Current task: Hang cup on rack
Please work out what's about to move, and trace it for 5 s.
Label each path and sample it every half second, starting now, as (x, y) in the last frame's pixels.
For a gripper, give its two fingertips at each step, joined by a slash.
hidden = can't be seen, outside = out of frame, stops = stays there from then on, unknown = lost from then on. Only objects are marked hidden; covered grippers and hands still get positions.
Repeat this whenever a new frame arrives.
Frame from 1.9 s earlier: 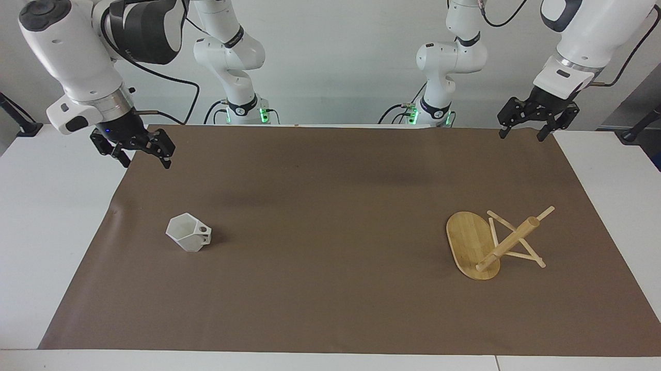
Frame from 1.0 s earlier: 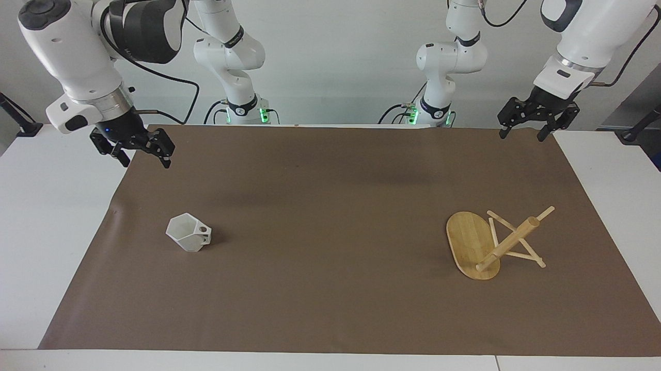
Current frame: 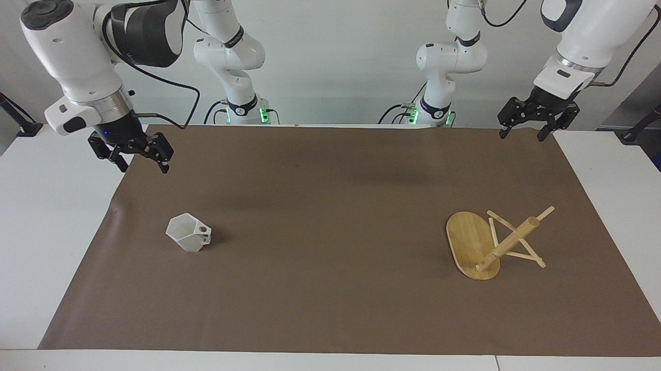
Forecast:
robot's right gripper: (127, 170)/(165, 171) (130, 182)/(167, 183) (133, 199)/(170, 200) (146, 210)/(179, 211) (147, 217)/(179, 220) (150, 222)/(180, 224) (151, 221)/(181, 224) (153, 222)/(181, 224) (159, 223)/(177, 225) (167, 225)/(170, 225) (167, 225)/(169, 225)

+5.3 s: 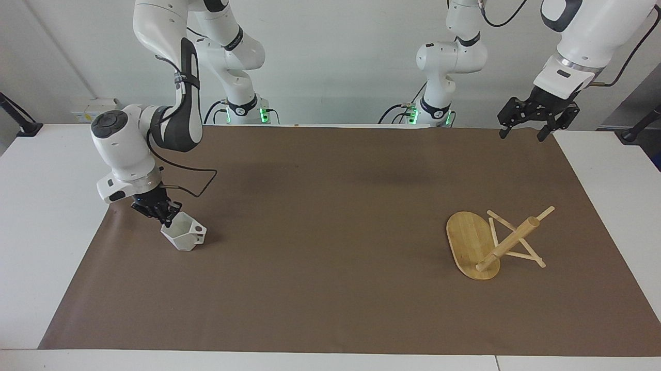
white hexagonal cup: (184, 231) (177, 230) (173, 226) (170, 214) (168, 196) (171, 181) (177, 172) (189, 168) (217, 157) (316, 140) (349, 138)
robot's left gripper: (504, 136)/(539, 138) (502, 136)/(538, 138) (496, 136)/(531, 137) (466, 137)/(494, 130) (436, 129)/(460, 117) (430, 128)/(442, 111) (429, 134)/(427, 111) (432, 137)/(421, 113) (430, 140)/(416, 114) (407, 152)/(395, 125) (392, 161)/(381, 132)
robot's right gripper: (166, 225)/(167, 225) (159, 224)/(161, 224) (153, 215)/(155, 215) (150, 201)/(152, 201) (147, 188)/(149, 188) (149, 172)/(151, 173) (161, 164)/(163, 164) (198, 151)/(200, 150) (251, 141)/(253, 140) (292, 136)/(294, 136) (325, 135)/(327, 134)

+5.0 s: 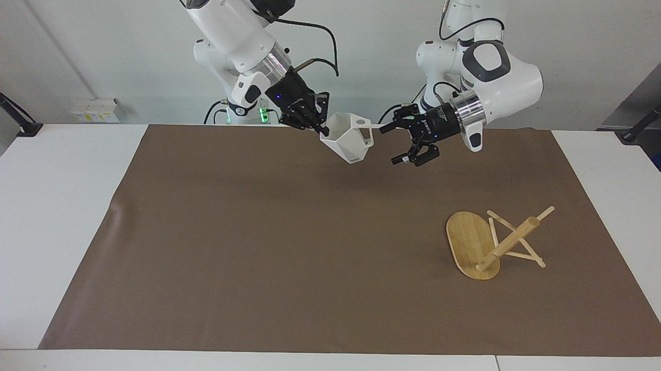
white hexagonal cup: (348, 138) (364, 139) (366, 139) (368, 140) (369, 140) (369, 139) (367, 137) (367, 138) (374, 147) (395, 162) (421, 178)
robot's left gripper: (393, 161)/(381, 132) (385, 160)/(376, 133) (382, 159)/(373, 132) (382, 160)/(373, 133) (384, 166)/(374, 138) (376, 163)/(369, 140) (375, 162)/(368, 143) (371, 159)/(366, 140) (379, 166)/(372, 145) (405, 175)/(393, 153) (433, 184)/(417, 164)
robot's right gripper: (322, 135)/(324, 134) (342, 136)/(343, 135) (345, 136)/(346, 136) (345, 137)/(347, 136) (346, 136)/(348, 136) (346, 136)/(348, 136) (346, 136)/(348, 135) (337, 138)/(356, 131) (329, 137)/(360, 126) (326, 139)/(357, 127) (295, 155)/(325, 142)

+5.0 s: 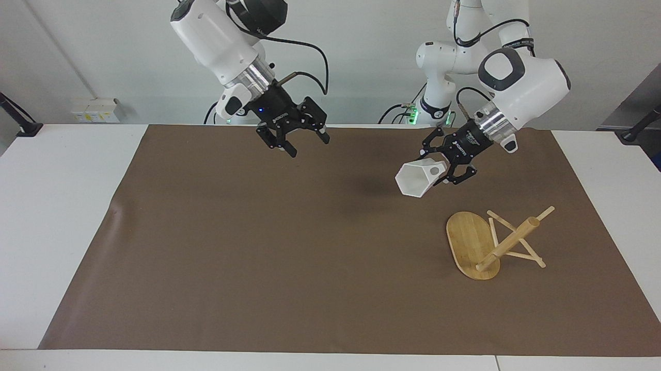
white hexagonal cup: (420, 177) (427, 186) (442, 197) (448, 199) (459, 202) (463, 207) (466, 211) (471, 217) (474, 221) (478, 223) (480, 226)
robot's left gripper: (432, 184)/(416, 163) (438, 189)/(420, 171) (452, 198)/(431, 182) (456, 199)/(434, 185) (464, 202)/(442, 188) (467, 206)/(444, 194) (474, 213)/(451, 202) (473, 216)/(450, 206) (477, 219)/(453, 209) (481, 221)/(457, 212) (482, 223)/(459, 215)
robot's right gripper: (299, 154)/(329, 141) (228, 176)/(261, 166) (179, 183)/(215, 176) (155, 182)/(194, 177) (146, 176)/(184, 173) (144, 168)/(181, 166) (142, 153)/(179, 152) (141, 143)/(178, 144) stops

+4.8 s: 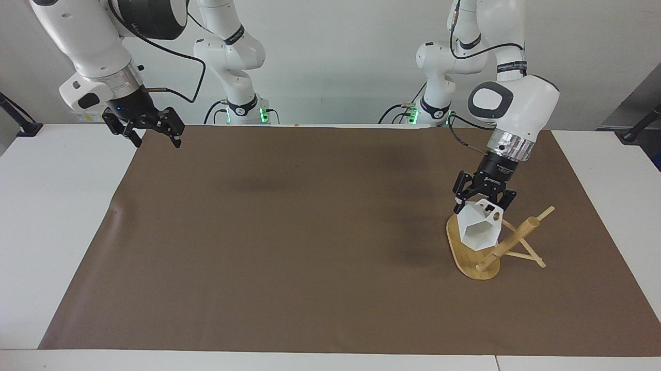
white hexagonal cup: (479, 225) (482, 227) (487, 230) (491, 235) stops
robot's left gripper: (482, 222)/(458, 214) (484, 224)/(461, 216) (489, 225)/(466, 218) (497, 223)/(465, 212) (518, 208)/(484, 196) (538, 188)/(503, 173) (559, 179)/(526, 159) (557, 165)/(530, 143) (542, 158)/(527, 135) (528, 153)/(542, 139) (529, 147)/(560, 142)

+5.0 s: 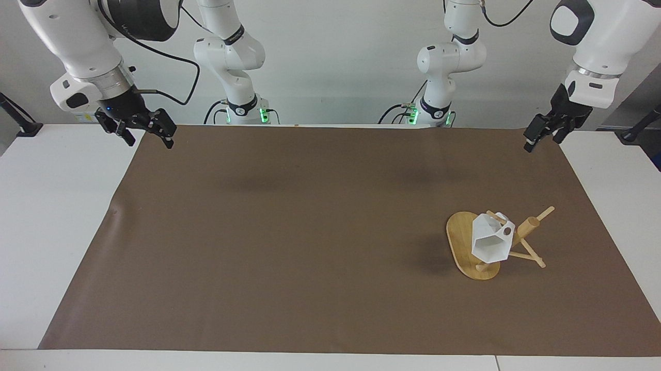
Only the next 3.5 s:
robot's left gripper: (529, 147)/(560, 142) (520, 142)/(554, 140) (509, 133)/(546, 133) (505, 144)/(541, 145) (499, 145)/(535, 145) (496, 141)/(532, 142) stops

